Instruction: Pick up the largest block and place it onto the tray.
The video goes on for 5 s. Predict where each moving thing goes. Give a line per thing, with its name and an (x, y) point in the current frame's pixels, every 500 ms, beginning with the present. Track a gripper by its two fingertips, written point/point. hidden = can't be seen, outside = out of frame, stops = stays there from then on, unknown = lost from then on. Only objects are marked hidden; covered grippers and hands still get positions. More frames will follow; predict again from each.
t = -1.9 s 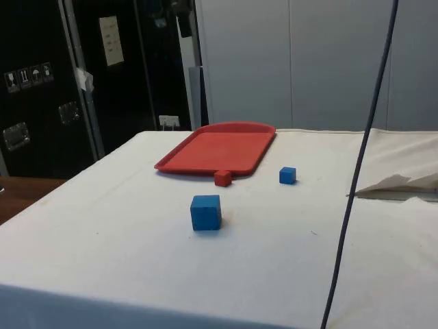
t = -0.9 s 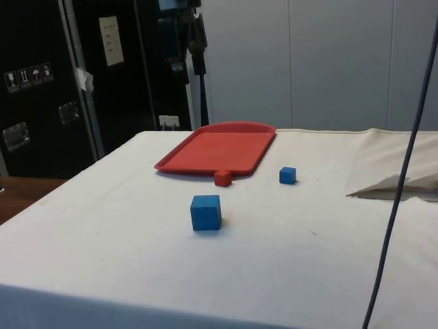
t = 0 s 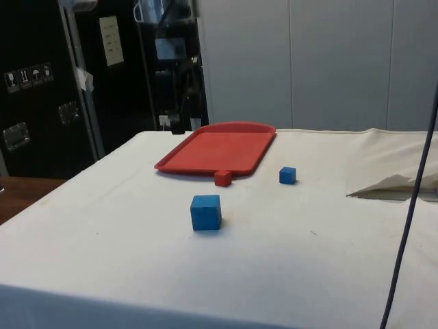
large blue cube: (206, 212) (206, 212) (206, 212) (206, 212) (206, 212) (205, 211) (203, 202) (200, 193) (195, 176) (188, 154) (185, 140)
black two-finger gripper: (178, 133)/(196, 117) (191, 158)/(206, 139) (193, 175)/(206, 154) (194, 192)/(206, 170) (197, 207)/(207, 183) (199, 217)/(209, 192) (198, 210)/(206, 188) (197, 203)/(204, 185) (193, 187)/(200, 171) (185, 163)/(193, 148) (182, 149)/(190, 136)

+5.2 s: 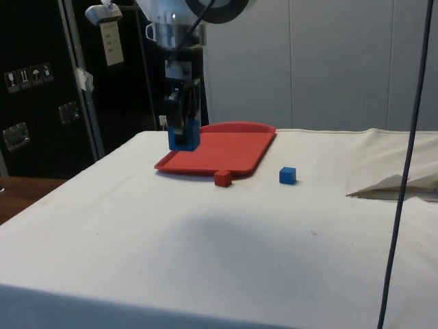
large blue cube: (184, 135) (188, 127) (192, 121) (197, 121) (201, 120) (206, 126) (212, 135) (214, 142) stops
black two-finger gripper: (181, 144)/(189, 131) (185, 136)/(194, 124) (189, 129)/(197, 118) (193, 128)/(201, 118) (198, 128)/(205, 118) (203, 134)/(211, 124) (209, 143)/(216, 133) (211, 147)/(218, 136) (209, 146)/(219, 134) (205, 141)/(218, 127) (198, 127)/(212, 115)

